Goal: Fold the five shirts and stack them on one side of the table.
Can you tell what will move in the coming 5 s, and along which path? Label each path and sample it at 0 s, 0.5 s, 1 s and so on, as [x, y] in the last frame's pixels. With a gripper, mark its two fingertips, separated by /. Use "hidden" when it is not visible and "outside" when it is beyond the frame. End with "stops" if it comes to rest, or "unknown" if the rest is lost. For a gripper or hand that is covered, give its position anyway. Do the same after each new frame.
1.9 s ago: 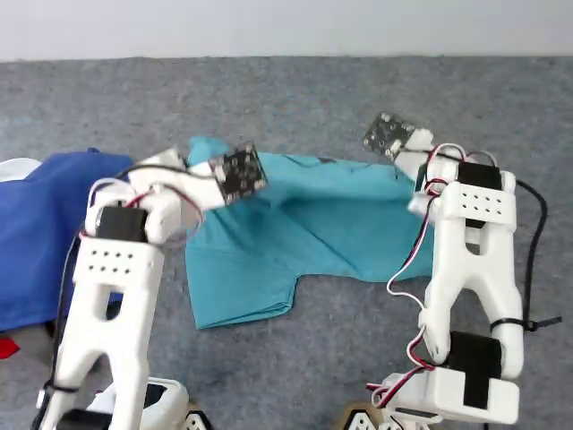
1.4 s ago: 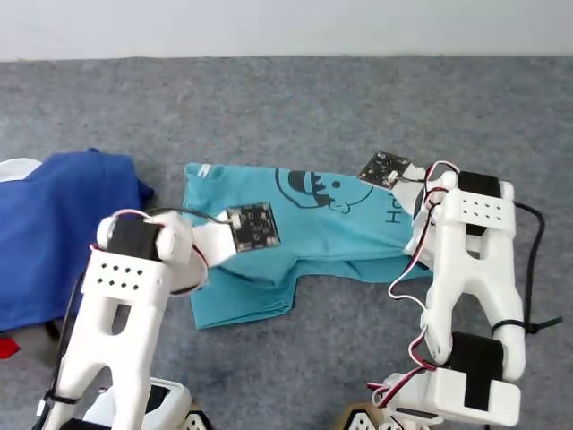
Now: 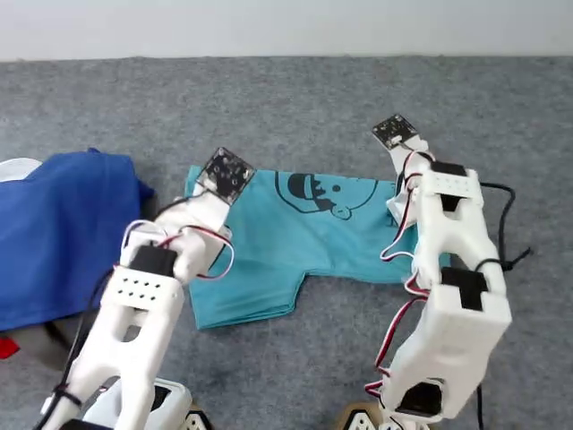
teal T-shirt: [305, 236] [312, 230] [318, 227] [330, 222] [335, 220] [335, 220] [335, 220] [335, 220] [335, 220] [328, 227] [334, 221]
left gripper: [191, 248]/[210, 263] [193, 248]/[212, 263] [193, 248]/[212, 263] [193, 247]/[213, 263] [196, 243]/[216, 258] [199, 252]/[219, 265] [167, 260]/[188, 271] [113, 262]/[135, 268] [59, 265]/[81, 266] [43, 261]/[65, 261] [50, 257]/[71, 257]
right gripper: [400, 223]/[419, 217] [416, 211]/[432, 205] [408, 189]/[425, 185] [417, 181]/[434, 178] [414, 190]/[431, 188] [388, 215]/[406, 214] [350, 244]/[366, 241] [310, 273]/[324, 265] [269, 303]/[282, 290] [258, 311]/[264, 305] [261, 262]/[265, 258]

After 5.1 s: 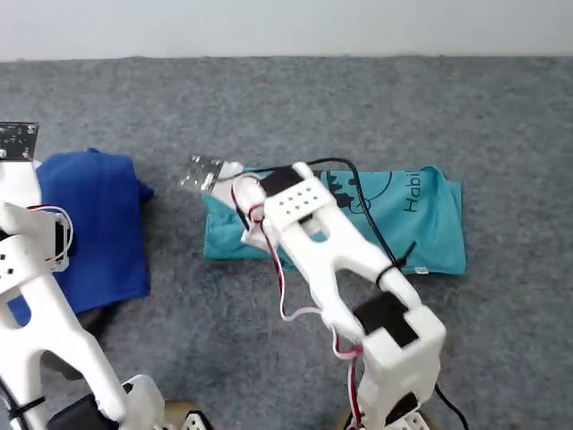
left gripper: [52, 256]/[73, 256] [53, 262]/[74, 262] [61, 273]/[83, 274] [70, 285]/[91, 288] stops
right gripper: [261, 249]/[266, 245] [277, 222]/[281, 218] [286, 210]/[290, 207] [288, 209]/[295, 204] [285, 221]/[300, 211] [275, 205]/[290, 193] [286, 201]/[300, 191] [252, 233]/[262, 222] [210, 269]/[219, 256] [219, 256]/[229, 244] [227, 243]/[238, 231]

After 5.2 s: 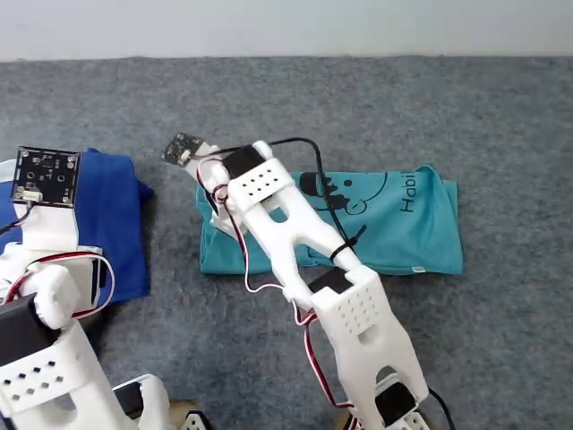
left gripper: [70, 287]/[91, 289] [74, 288]/[96, 291] [74, 288]/[96, 291] [74, 288]/[96, 291] [74, 288]/[96, 291] [84, 283]/[106, 285] [133, 253]/[155, 256] [183, 223]/[204, 227] [219, 218]/[234, 222] [229, 222]/[240, 224] [231, 220]/[239, 222]
right gripper: [230, 237]/[242, 226] [239, 225]/[251, 214] [231, 236]/[239, 228] [226, 242]/[232, 236] [240, 222]/[246, 217] [271, 202]/[278, 196] [320, 186]/[332, 180] [360, 179]/[376, 175] [380, 173]/[397, 171] [418, 177]/[436, 179] [475, 190]/[494, 197]

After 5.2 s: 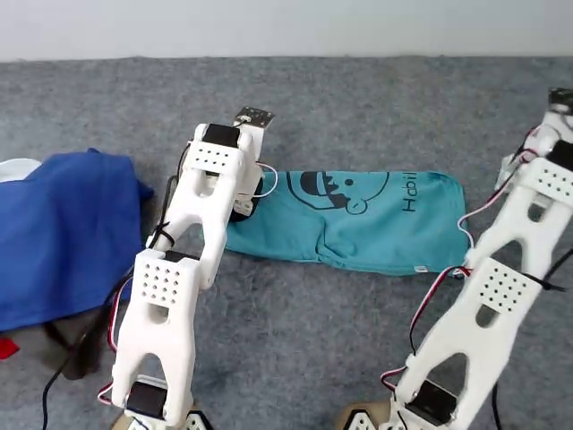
teal T-shirt: [336, 219] [336, 219] [336, 219] [333, 218] [319, 217] [305, 215] [281, 212] [275, 212] [273, 211] stops
left gripper: [232, 219]/[239, 221] [210, 199]/[218, 200] [188, 178]/[196, 179] [165, 163]/[174, 164] [137, 174]/[146, 174] [110, 186]/[119, 184] [96, 194]/[105, 192] [100, 198]/[109, 196] stops
right gripper: [498, 195]/[517, 204] [473, 201]/[487, 207] [447, 206]/[457, 210] [422, 209]/[427, 211] [396, 203]/[402, 203] [371, 196]/[376, 195] [303, 203]/[308, 200] [267, 208]/[272, 205] [287, 209]/[293, 206] [255, 203]/[264, 196] [258, 182]/[270, 174]

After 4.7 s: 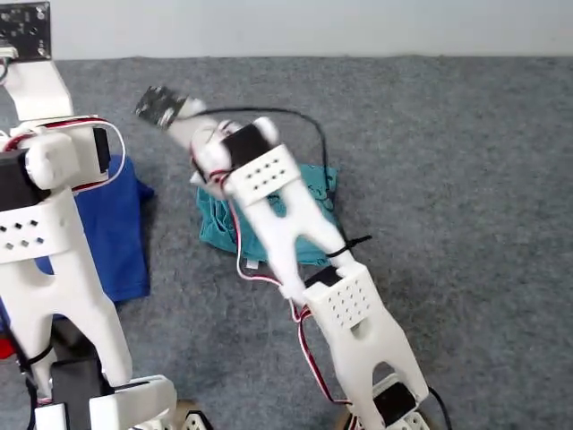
left gripper: [101, 199]/[110, 197] [101, 199]/[110, 197] [104, 199]/[113, 197] [162, 192]/[171, 192] [224, 204]/[231, 206] [229, 221]/[236, 223] [221, 238]/[228, 240] [221, 232]/[228, 234] [227, 217]/[234, 219] [226, 229]/[232, 231] [195, 239]/[202, 241]
right gripper: [218, 199]/[230, 189] [258, 191]/[269, 183] [257, 189]/[268, 181] [293, 175]/[304, 167] [321, 186]/[330, 180] [327, 188]/[335, 183] stops

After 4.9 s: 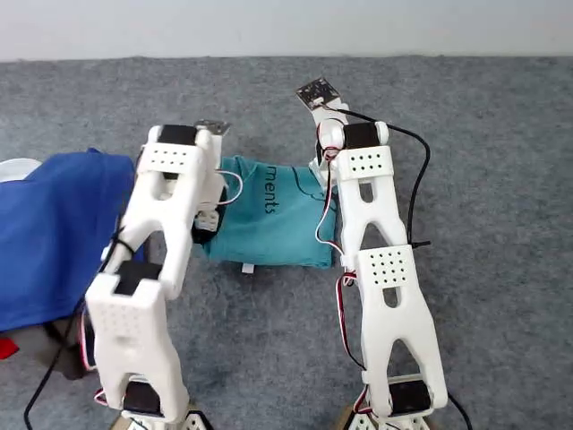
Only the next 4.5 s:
left gripper: [200, 241]/[206, 243] [204, 208]/[211, 209] [235, 183]/[242, 183] [234, 178]/[241, 179] [201, 164]/[208, 163] [181, 162]/[188, 161] [175, 174]/[182, 173] [187, 181]/[194, 180] [211, 184]/[218, 184] [208, 175]/[215, 175]

